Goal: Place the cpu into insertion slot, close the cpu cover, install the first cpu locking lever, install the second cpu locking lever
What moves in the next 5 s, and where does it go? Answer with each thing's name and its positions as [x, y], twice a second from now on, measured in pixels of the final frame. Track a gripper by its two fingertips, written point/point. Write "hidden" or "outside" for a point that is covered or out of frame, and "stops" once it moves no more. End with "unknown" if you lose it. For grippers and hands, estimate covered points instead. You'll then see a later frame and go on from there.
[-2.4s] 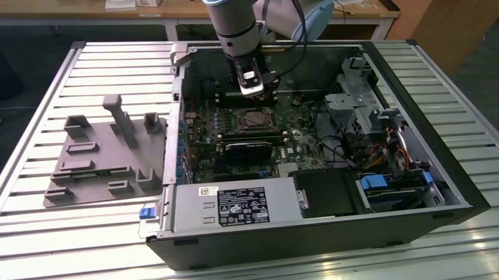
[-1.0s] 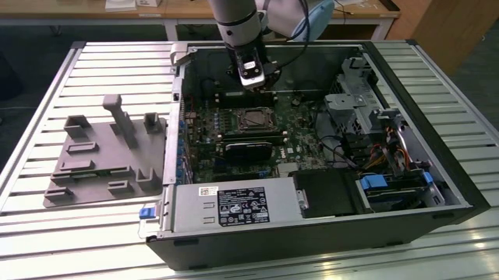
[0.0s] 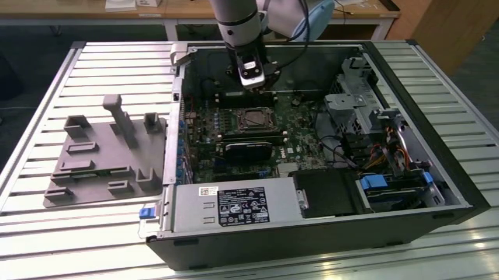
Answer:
gripper: [260, 101]/[260, 101] [257, 102]/[257, 102] [256, 106]/[256, 106] [257, 110]/[257, 110] [257, 114]/[257, 114] stops

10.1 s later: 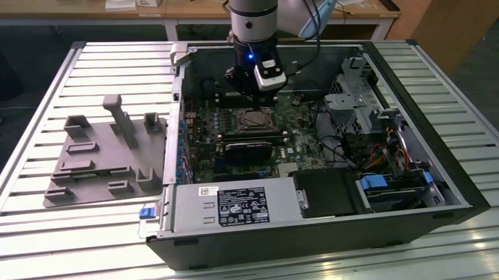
gripper: [257, 111]/[257, 111] [257, 111]/[257, 111] [257, 112]/[257, 112] [258, 116]/[258, 116] [259, 119]/[258, 119] [259, 121]/[259, 121] stops

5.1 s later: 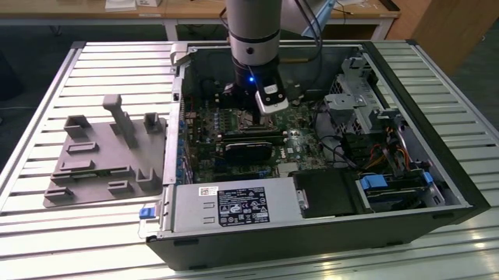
gripper: [257, 124]/[257, 124] [255, 124]/[255, 124] [253, 124]/[253, 124] [252, 125]/[252, 125] [251, 125]/[251, 125] [252, 126]/[251, 126] [251, 127]/[251, 127] [250, 128]/[249, 128] [248, 129]/[247, 128] stops

